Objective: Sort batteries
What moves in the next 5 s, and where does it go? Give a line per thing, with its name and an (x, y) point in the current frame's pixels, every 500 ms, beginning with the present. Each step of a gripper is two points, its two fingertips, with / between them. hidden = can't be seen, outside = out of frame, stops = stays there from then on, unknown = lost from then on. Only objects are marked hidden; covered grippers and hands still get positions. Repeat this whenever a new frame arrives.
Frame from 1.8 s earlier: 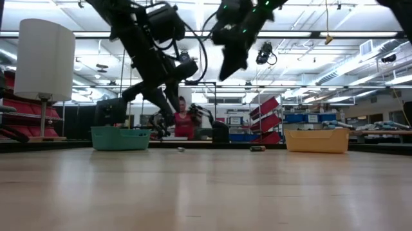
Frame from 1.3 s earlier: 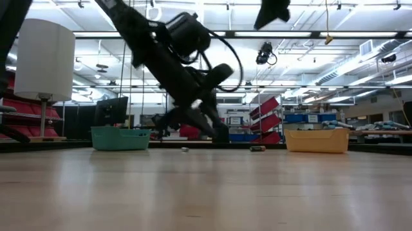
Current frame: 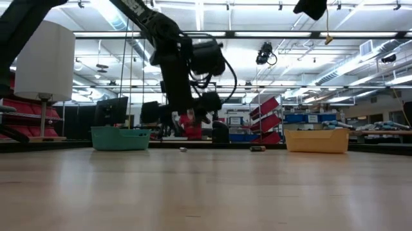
small silver battery: (183, 150) (183, 150) (183, 150) (201, 144) (245, 117) (278, 109) (294, 119) (301, 125) hidden hidden hidden
robot's left gripper: (179, 133)/(195, 130) (177, 150)/(193, 149) (178, 156)/(181, 156) (203, 148)/(206, 147) (244, 113)/(246, 112) (282, 102)/(284, 100) (303, 124)/(306, 121) (303, 112)/(310, 107) (287, 109)/(291, 108) (261, 106)/(262, 106) (252, 107)/(252, 107)
robot's right gripper: (295, 9)/(295, 10) (294, 9)/(294, 10) (293, 11)/(293, 12) (297, 14)/(296, 15) (317, 26)/(316, 27) (317, 20)/(317, 21) (324, 13)/(324, 14) (324, 14)/(324, 15) outside (257, 19)/(257, 19) (254, 21)/(254, 22)

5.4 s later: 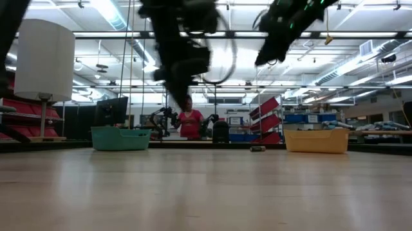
black and copper battery: (257, 149) (257, 149) (258, 149) (258, 149) (256, 146) (243, 124) (206, 64) (205, 26) (210, 6) (213, 2) (220, 9)
robot's left gripper: (185, 110)/(185, 110) (175, 91)/(175, 91) (191, 81)/(192, 81) (183, 86)/(183, 85) (180, 87)/(180, 86) (178, 87)/(179, 86) (191, 95)/(198, 93) (226, 47)/(234, 41) (228, 23)/(235, 15) (230, 13)/(235, 7) (219, 15)/(221, 12)
robot's right gripper: (254, 62)/(255, 63) (254, 124)/(252, 124) (253, 146)/(251, 146) (255, 156)/(254, 156) (253, 152)/(252, 152) (242, 129)/(241, 130) (201, 60)/(200, 62) (214, 24)/(213, 26) outside/(219, 1) outside (219, 1)/(217, 9)

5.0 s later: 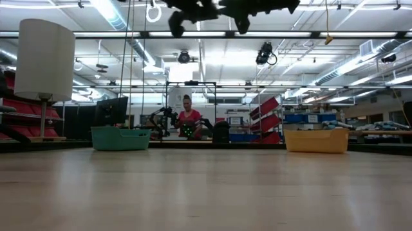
black and copper battery: (220, 9) (237, 37) (252, 48) (264, 56) hidden hidden hidden hidden hidden hidden hidden
robot's left gripper: (219, 15)/(221, 12) (172, 63)/(175, 62) (129, 122)/(132, 121) (150, 91)/(161, 88) (188, 54)/(195, 48) (193, 44)/(200, 35) (190, 35)/(198, 24) (189, 15)/(197, 2) (194, 14)/(202, 1) outside outside
robot's right gripper: (219, 1)/(217, 9) (232, 32)/(233, 37) (230, 41)/(230, 46) (281, 41)/(279, 47) outside outside outside outside outside outside outside

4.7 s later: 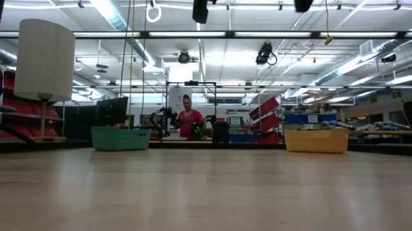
robot's left gripper: outside outside outside (223, 31)/(226, 28) (146, 109)/(149, 108) (116, 126)/(128, 126) (149, 62)/(154, 57) (144, 29)/(144, 28) (133, 40)/(133, 39) (122, 74)/(123, 73) (121, 76)/(121, 75)
robot's right gripper: outside outside outside (239, 2)/(239, 12) (268, 28)/(269, 38) (260, 18)/(260, 30) outside/(278, 3) (300, 34)/(299, 35) (318, 26)/(317, 26) (320, 62)/(319, 64) (318, 61)/(317, 62)

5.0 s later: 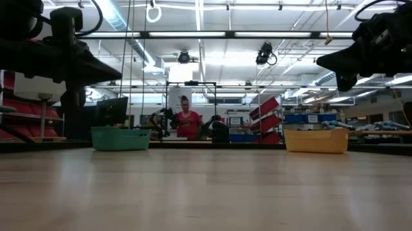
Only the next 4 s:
robot's left gripper: (121, 76)/(121, 75) (123, 64)/(123, 63) (123, 64)/(123, 63) (114, 64)/(114, 62) (107, 76)/(107, 74) stops
robot's right gripper: (318, 61)/(317, 62) (325, 51)/(324, 53) (358, 31)/(354, 34) stops

